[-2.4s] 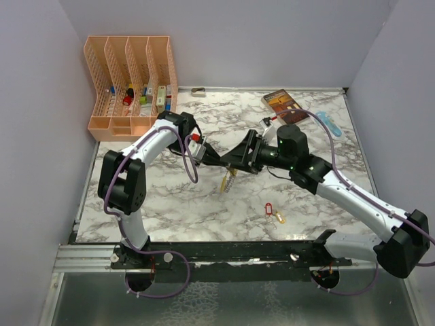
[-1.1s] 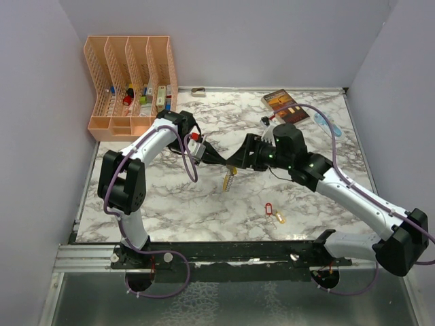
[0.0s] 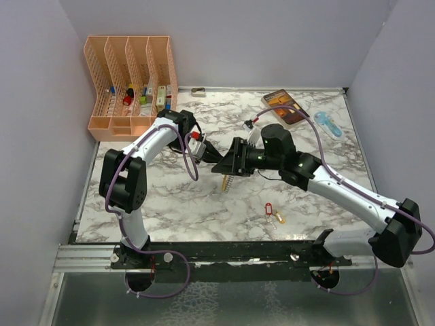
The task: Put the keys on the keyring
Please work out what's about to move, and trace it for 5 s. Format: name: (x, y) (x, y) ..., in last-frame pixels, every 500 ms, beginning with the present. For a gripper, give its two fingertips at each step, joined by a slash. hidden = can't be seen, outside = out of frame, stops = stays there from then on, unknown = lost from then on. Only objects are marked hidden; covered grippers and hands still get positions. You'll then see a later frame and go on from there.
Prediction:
robot's right gripper: (213, 170)/(221, 172) (226, 160)/(238, 158) (241, 176)/(258, 161) (240, 163)/(248, 152) (235, 167)/(241, 155) (231, 169)/(237, 155) (230, 167)/(233, 159) (230, 166)/(232, 161) (230, 166)/(231, 164) (230, 166)/(230, 165) (235, 164)/(235, 163)

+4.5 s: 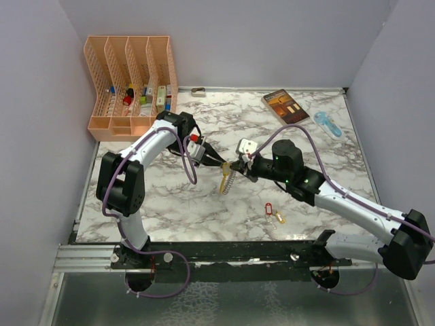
key with yellow tag: (226, 168) (229, 167) (232, 165) (236, 166) (234, 167) stops
robot's left gripper: (230, 166)/(229, 167) (228, 158)/(225, 166) (229, 149)/(225, 160) (235, 158)/(233, 165) (234, 161)/(233, 163) (234, 162)/(234, 163) stops
robot's right gripper: (230, 166)/(230, 165) (235, 164)/(235, 162) (236, 166)/(237, 165) (234, 168)/(235, 166) (234, 168)/(234, 167) (235, 168)/(235, 166) (237, 167)/(237, 166) (236, 166)/(237, 165) (236, 166)/(237, 165) (235, 162)/(236, 161) (235, 157)/(236, 156)

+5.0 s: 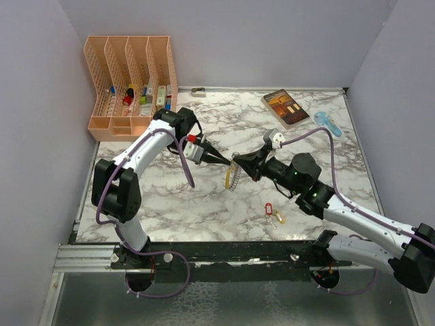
large metal keyring with yellow handle: (233, 174) (233, 174) (230, 177) (231, 180) (232, 181) (232, 181) (232, 181) (233, 190) (231, 194) (225, 200) (225, 200)
key with yellow tag: (232, 166) (235, 167) (233, 172) (233, 174) (233, 173) (234, 174) (234, 173) (232, 182) (228, 173) (225, 175) (225, 175)
robot's left gripper: (232, 164)/(231, 165) (232, 163)/(231, 165) (234, 158)/(232, 163) (234, 159)/(232, 163) (232, 160)/(230, 165) (234, 162)/(232, 167) (234, 165)/(234, 167) (234, 166)/(234, 166) (233, 165)/(233, 165) (195, 137)/(195, 138) (185, 111)/(185, 115)
robot's right gripper: (235, 156)/(236, 156) (238, 161)/(239, 160) (235, 166)/(236, 165) (234, 167)/(234, 166) (235, 166)/(236, 164) (234, 167)/(235, 166) (234, 167)/(235, 166) (234, 168)/(236, 165) (239, 167)/(240, 165) (232, 176)/(236, 172) (221, 177)/(226, 172)

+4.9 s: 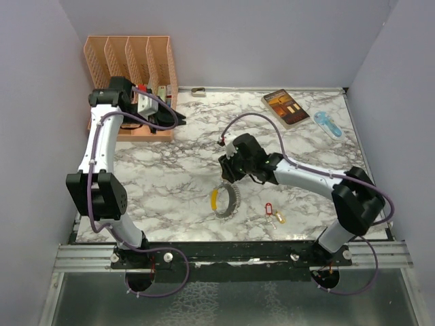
large metal keyring with yellow handle: (225, 200) (225, 200) (226, 202) (229, 203) (217, 165) (220, 183) (223, 188) (221, 183) (221, 182) (222, 184) (228, 183)
key with yellow tag: (225, 175) hidden hidden (223, 177) (216, 164) (216, 174) (218, 175) (220, 174) (222, 174) stops
robot's left gripper: (186, 118)/(186, 122) (184, 113)/(184, 118) (184, 114)/(184, 119) (184, 114)/(184, 120) (192, 131)/(192, 139) (217, 151)/(214, 162) (223, 160)/(220, 169) (223, 166)/(221, 171) (225, 170)/(223, 173) (224, 170)/(224, 171) (225, 167)/(225, 167)
robot's right gripper: (223, 176)/(228, 171) (224, 179)/(229, 175) (223, 184)/(227, 181) (225, 182)/(226, 182) (224, 164)/(224, 163) (223, 170)/(223, 169) (224, 170)/(225, 169) (226, 169)/(226, 168) (226, 169)/(226, 168) (227, 170)/(228, 169) (232, 173)/(236, 164)

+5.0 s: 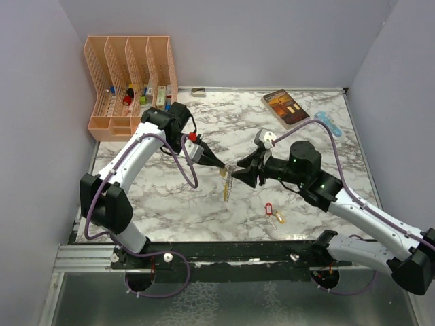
large metal keyring with yellow handle: (228, 183) (231, 181) (229, 182) (229, 180) (230, 181) (232, 181) (236, 182) (237, 181) (228, 177) (230, 192) (222, 194)
key with yellow tag: (223, 172) (222, 172) (221, 172) (221, 170) (222, 168) (224, 170) (226, 170) (227, 170) (228, 170) (208, 187) (202, 198)
robot's left gripper: (225, 167)/(225, 167) (225, 166)/(225, 166) (226, 166)/(226, 167) (226, 165)/(226, 165) (227, 163)/(226, 164) (226, 164)/(226, 165) (225, 166)/(225, 166) (225, 166)/(225, 167) (228, 165)/(228, 165) (230, 164)/(229, 165) (217, 159)/(217, 160)
robot's right gripper: (232, 173)/(236, 164) (233, 176)/(238, 165) (227, 171)/(231, 162) (226, 173)/(228, 166) (225, 169)/(226, 167) (228, 171)/(228, 169) (231, 171)/(232, 170) (231, 171)/(231, 170) (229, 170)/(231, 165) (229, 172)/(232, 164) (234, 175)/(239, 165)

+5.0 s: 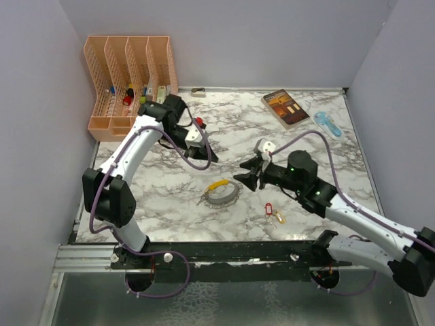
large metal keyring with yellow handle: (222, 194) (222, 194) (220, 192) (211, 180) (214, 173) (214, 173) (215, 173) (221, 175) (234, 180) (239, 182) (239, 181)
key with yellow tag: (202, 198) (204, 198) (209, 191) (204, 176) (207, 169) (207, 169) hidden (208, 171) (215, 174) (221, 177) (220, 176)
robot's left gripper: (218, 160)/(218, 160) (188, 137)/(189, 145) (185, 131)/(187, 142) (186, 131)/(188, 142) (186, 132)/(188, 143) (170, 129)/(176, 138) (170, 130)/(176, 138) (176, 134)/(182, 143) (197, 156)/(201, 165) (209, 158)/(214, 168) (208, 157)/(214, 166)
robot's right gripper: (234, 175)/(240, 165) (223, 183)/(230, 173) (219, 183)/(223, 174) (221, 170)/(222, 169) (226, 153)/(230, 148) (205, 169)/(210, 162) (195, 169)/(200, 161) (203, 169)/(204, 169) (220, 174)/(220, 173) (232, 183)/(236, 178) (237, 180)/(243, 175)

